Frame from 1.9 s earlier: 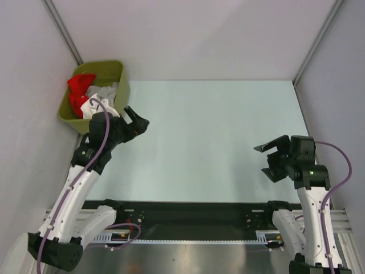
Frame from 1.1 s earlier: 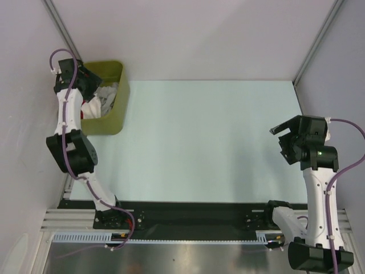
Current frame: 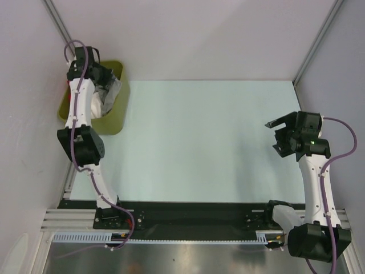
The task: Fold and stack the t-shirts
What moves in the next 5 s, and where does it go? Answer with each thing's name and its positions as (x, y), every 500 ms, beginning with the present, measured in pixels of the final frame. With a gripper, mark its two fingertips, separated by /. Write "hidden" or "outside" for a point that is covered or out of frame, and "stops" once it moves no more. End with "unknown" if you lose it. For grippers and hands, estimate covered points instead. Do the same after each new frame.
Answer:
grey t-shirt: (108, 95) (125, 99) (142, 104) (158, 108) (166, 113) (174, 117) (177, 123) (175, 134) (224, 145) (205, 144) (202, 145)
robot's left gripper: (115, 78)/(115, 78) (102, 12)/(102, 12) outside (166, 19)/(166, 19) (156, 34)/(156, 34) (170, 38)/(170, 38) (160, 51)/(160, 51) (144, 70)/(144, 70) (144, 143)/(144, 143) (129, 152)/(139, 148) (143, 146)/(155, 144)
robot's right gripper: (267, 125)/(274, 145) (247, 129)/(259, 145) (226, 131)/(241, 138) (190, 126)/(202, 117) (171, 145)/(183, 131) (189, 182)/(201, 168) (198, 157)/(210, 153) (222, 128)/(222, 128) (245, 104)/(245, 104) (236, 106)/(243, 107) (231, 136)/(246, 139)

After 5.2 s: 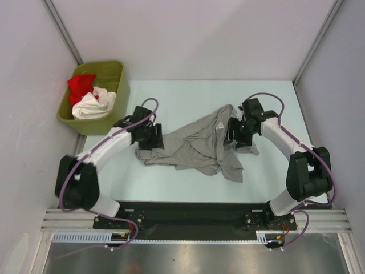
grey t-shirt: (201, 145) (201, 145) (201, 143) (207, 152) (212, 154) stops
robot's left gripper: (152, 149)/(163, 147) (161, 148)/(164, 148) (152, 134)/(152, 134) (126, 131)/(127, 131) (136, 136)/(147, 135) (149, 153)/(156, 153) (142, 162)/(150, 162) (140, 166)/(149, 164) (147, 159)/(147, 159) (149, 149)/(149, 149) (151, 148)/(151, 148)
robot's right gripper: (225, 144)/(236, 147) (218, 147)/(222, 148) (236, 135)/(236, 135) (280, 129)/(280, 129) (271, 132)/(271, 132) (267, 125)/(276, 130) (257, 143)/(268, 148) (253, 144)/(263, 149) (261, 147)/(270, 152) (277, 161)/(283, 167) (278, 164)/(284, 171)

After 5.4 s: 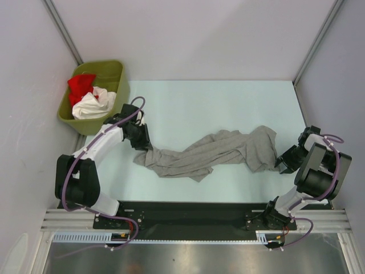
grey t-shirt: (213, 154) (211, 154) (210, 153) (207, 128) (230, 59) (209, 101) (209, 132) stops
robot's left gripper: (149, 149)/(152, 149) (148, 160)/(152, 159) (149, 160)/(149, 160) (151, 82)/(151, 82) (129, 17)/(129, 17) (147, 109)/(147, 109) (135, 169)/(140, 164) (142, 164)/(149, 159) (146, 170)/(147, 169) (144, 173)/(147, 169) (145, 175)/(147, 171)
robot's right gripper: (276, 167)/(281, 172) (276, 167)/(280, 172) (277, 167)/(277, 167) (291, 81)/(291, 81) outside (290, 114)/(290, 114) (291, 158)/(291, 158) (284, 153)/(284, 153) (281, 149)/(281, 149) stops

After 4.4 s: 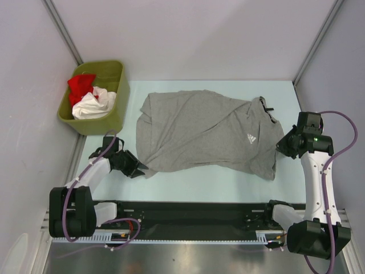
grey t-shirt: (209, 132) (209, 132) (209, 132) (210, 119) (217, 88) (220, 67) (213, 104) (200, 177) (205, 178) (208, 149) (208, 130)
robot's left gripper: (144, 173)/(147, 168) (143, 176)/(146, 171) (143, 170)/(143, 169) (139, 138)/(139, 138) (129, 55)/(129, 55) (95, 20)/(95, 20) (73, 11)/(73, 11) outside (68, 39)/(68, 39) (141, 69)/(141, 69) (152, 61)/(152, 61)
robot's right gripper: (278, 149)/(278, 149) (278, 149)/(278, 149) (276, 148)/(276, 148) (285, 120)/(285, 120) (332, 44)/(332, 44) outside outside outside outside (279, 58)/(279, 58) (268, 49)/(268, 49)

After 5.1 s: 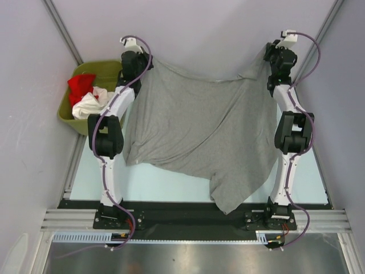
grey t-shirt: (208, 127) (208, 125) (208, 132) (208, 132) (208, 132) (208, 133) (214, 134) (219, 136) stops
robot's left gripper: (151, 56)/(151, 56) (153, 66)/(156, 65) (141, 79)/(151, 76) (131, 132)/(139, 130) (130, 144)/(139, 141) (131, 144)/(140, 142) (134, 147)/(142, 144) (145, 157)/(153, 155) (141, 151)/(148, 149) (148, 156)/(150, 156) (149, 157)/(149, 157)
robot's right gripper: (269, 44)/(269, 44) (268, 42)/(268, 42) (261, 65)/(271, 71) (229, 120)/(242, 125) (251, 161)/(263, 172) (264, 166)/(272, 175) (281, 172)/(281, 172) (282, 167)/(285, 170) (280, 167)/(283, 170) stops

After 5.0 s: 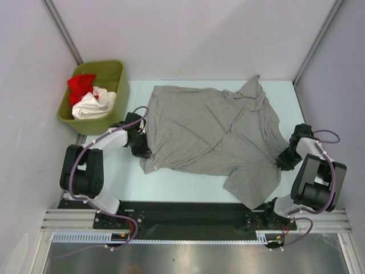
robot's left gripper: (149, 157)/(149, 157) (142, 139)/(142, 139) (144, 150)/(149, 148) (140, 151)/(147, 150) (140, 155)/(145, 153) (143, 156)/(143, 156) (133, 148)/(133, 148) (128, 150)/(128, 150) (129, 142)/(129, 142) (138, 123)/(138, 123) (137, 123)/(142, 122)
robot's right gripper: (279, 166)/(282, 169) (279, 167)/(282, 170) (279, 168)/(282, 170) (279, 168)/(281, 170) (279, 167)/(281, 170) (278, 167)/(281, 170) (281, 170)/(282, 170) (284, 170)/(284, 171) (291, 164)/(291, 164) (293, 160)/(293, 160) (292, 156)/(292, 156)

